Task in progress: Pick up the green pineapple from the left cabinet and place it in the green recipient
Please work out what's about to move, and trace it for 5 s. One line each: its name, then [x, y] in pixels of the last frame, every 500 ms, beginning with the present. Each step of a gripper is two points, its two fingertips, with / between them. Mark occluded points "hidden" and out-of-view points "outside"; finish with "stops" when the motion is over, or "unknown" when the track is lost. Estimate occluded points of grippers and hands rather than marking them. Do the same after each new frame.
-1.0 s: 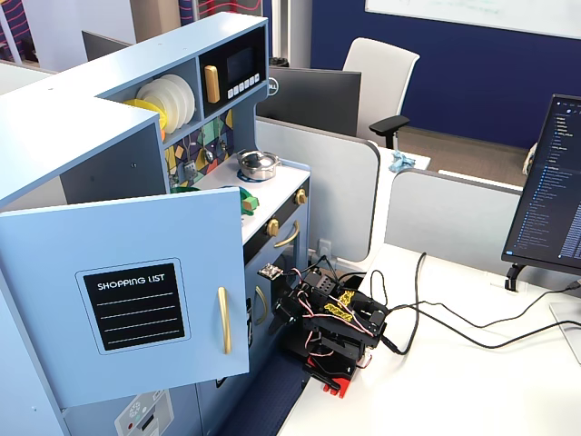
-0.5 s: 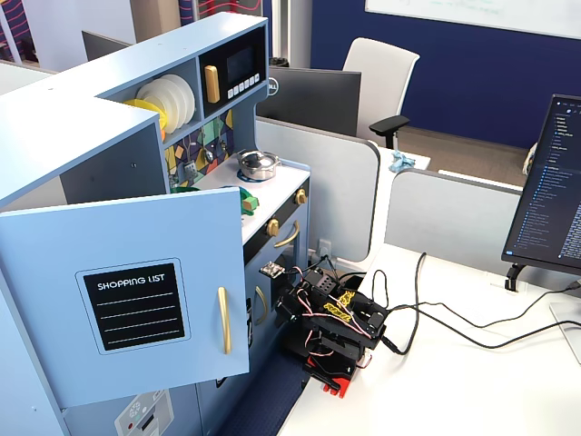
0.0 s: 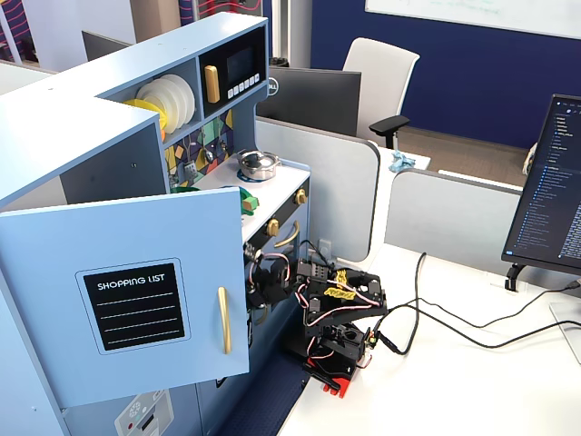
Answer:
green toy pineapple: hidden hidden hidden hidden hidden hidden hidden hidden [212, 174] [192, 177] hidden
black robot gripper: [231, 306]/[231, 310] [214, 294]/[214, 303] [204, 286]/[202, 304] [182, 283]/[181, 304] [169, 285]/[169, 303] [159, 288]/[159, 302] [178, 274]/[177, 286] [209, 235]/[205, 245] [206, 183]/[198, 192] [185, 177]/[178, 184] [184, 177]/[176, 187]

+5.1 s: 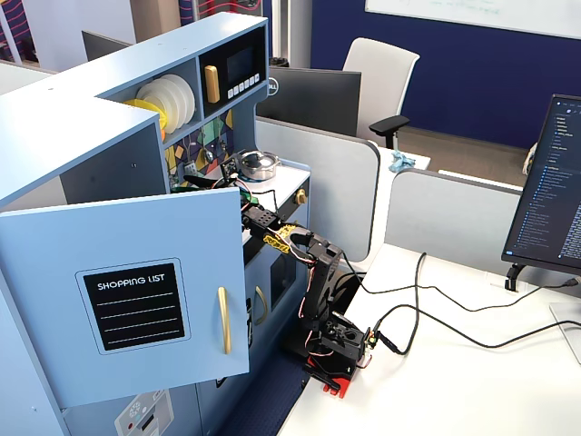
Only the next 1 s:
black robot gripper: [184, 177]/[175, 188] [214, 228]/[209, 235] [237, 269]/[235, 272]

